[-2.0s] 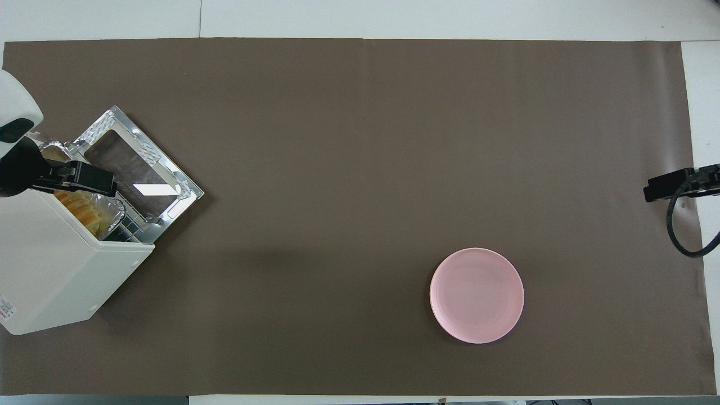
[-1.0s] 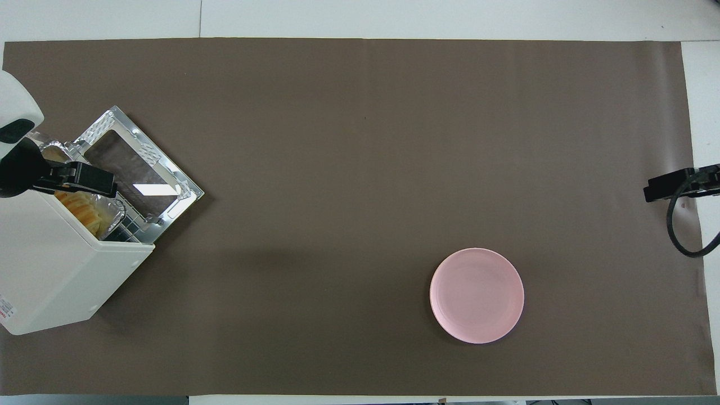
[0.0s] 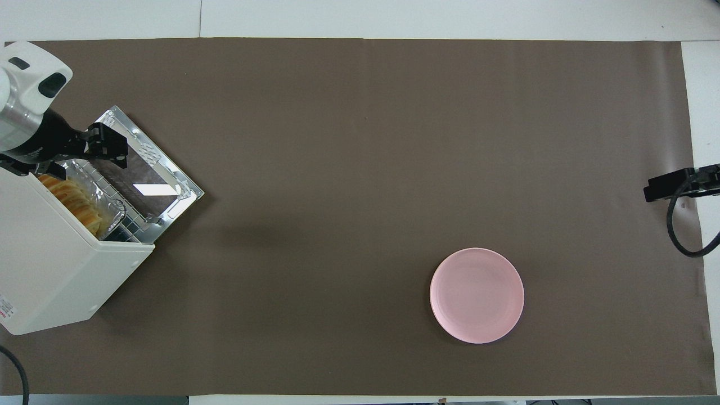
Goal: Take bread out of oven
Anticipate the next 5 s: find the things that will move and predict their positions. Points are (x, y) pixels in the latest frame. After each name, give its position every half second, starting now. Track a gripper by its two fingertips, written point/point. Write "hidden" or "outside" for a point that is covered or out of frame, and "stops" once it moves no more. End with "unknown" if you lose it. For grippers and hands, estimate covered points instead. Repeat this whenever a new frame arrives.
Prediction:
aluminium foil tray: (71, 195) (71, 195) (71, 195) (71, 195) (80, 187) (138, 156) (236, 143) (302, 162) (325, 184) stops
golden ridged bread roll: (69, 202) (69, 202) (69, 202) (69, 202) (77, 194) (134, 160) hidden (300, 159) (323, 182) stops
robot's left gripper: (132, 138)/(80, 155) (131, 144)/(84, 164) (125, 156)/(81, 177) (128, 160)/(89, 182) (117, 172)/(109, 176) (159, 138)/(159, 139) (291, 139)/(290, 139) (351, 180)/(350, 180) (354, 188)/(348, 188) (358, 171)/(318, 170) (245, 134)/(195, 142)
robot's right gripper: (713, 187)/(651, 193) (713, 187)/(651, 193) (713, 187)/(651, 193) (713, 187)/(651, 193) (713, 187)/(651, 193) (713, 187)/(651, 193) (713, 187)/(651, 193) (713, 187)/(651, 193) (713, 187)/(651, 193) (713, 189)/(651, 195) (607, 188)/(554, 197)

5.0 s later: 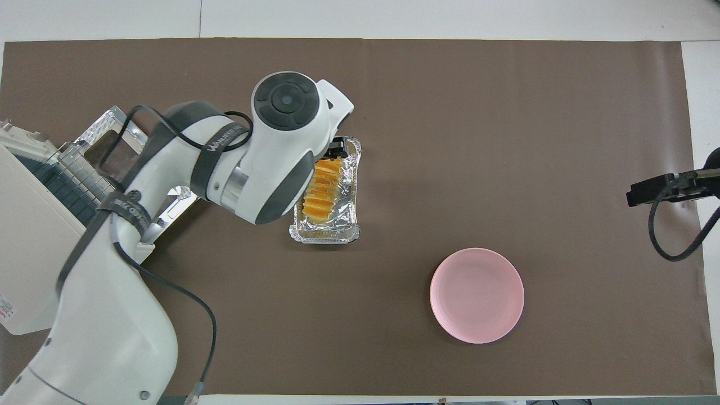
aluminium foil tray: (325, 189) (325, 189) (325, 189) (325, 189) (326, 189) (346, 171) (412, 149) (464, 149) (468, 163) (470, 169) (470, 169)
golden ridged bread roll: (322, 187) (322, 187) (322, 187) (322, 187) (323, 187) (344, 168) (407, 146) (455, 148) (458, 162) (459, 168) (460, 168)
robot's left gripper: (239, 134)/(189, 142) (135, 155)/(78, 162) (109, 197)/(48, 202) (98, 204)/(39, 206) (97, 201)/(37, 201) stops
robot's right gripper: (599, 188)/(545, 197) (442, 197)/(396, 198) (383, 195)/(342, 187) (376, 195)/(340, 185) (360, 199)/(351, 196) (367, 180)/(366, 180) (473, 150)/(472, 150) (491, 173)/(491, 173) (509, 161)/(482, 158) (493, 159)/(454, 154) (485, 167)/(451, 163)

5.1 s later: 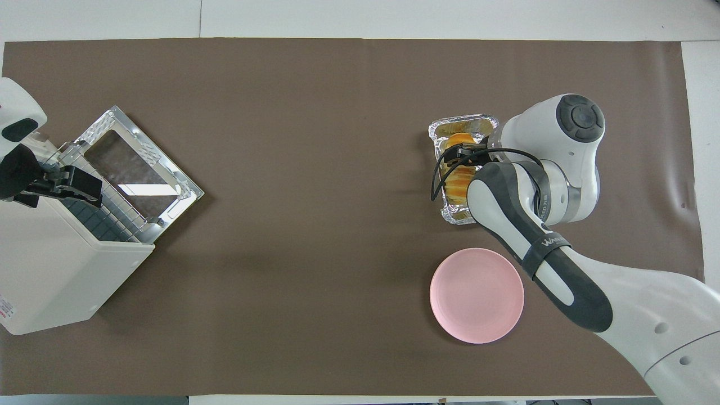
golden ridged bread roll: (460, 168) (463, 168) (476, 175) (501, 233) (500, 296) (483, 297) stops
robot's right gripper: (484, 168)/(451, 164) (470, 166)/(462, 165) (481, 173)/(477, 173) (508, 242)/(503, 241) (506, 291)/(502, 291) (486, 296)/(482, 296) (484, 294)/(479, 294) (500, 282)/(469, 282) (577, 238)/(525, 236) (673, 213)/(606, 215) (705, 198)/(638, 201)

